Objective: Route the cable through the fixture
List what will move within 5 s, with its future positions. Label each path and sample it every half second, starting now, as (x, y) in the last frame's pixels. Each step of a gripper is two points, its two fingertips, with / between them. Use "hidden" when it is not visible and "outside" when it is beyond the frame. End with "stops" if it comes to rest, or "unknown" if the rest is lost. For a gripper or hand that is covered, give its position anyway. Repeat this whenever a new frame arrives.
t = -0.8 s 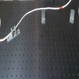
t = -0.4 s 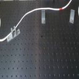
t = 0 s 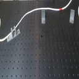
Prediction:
white cable with red band: (47, 9) (47, 9) (47, 9) (47, 8) (44, 7) (42, 7) (40, 6) (37, 5) (36, 5) (35, 5) (35, 5)
robot gripper: outside outside outside outside outside (65, 0)/(67, 1) (63, 2)/(66, 2) (55, 5)/(60, 6) (52, 7)/(57, 8) (51, 9)/(56, 10) (51, 10)/(56, 11)

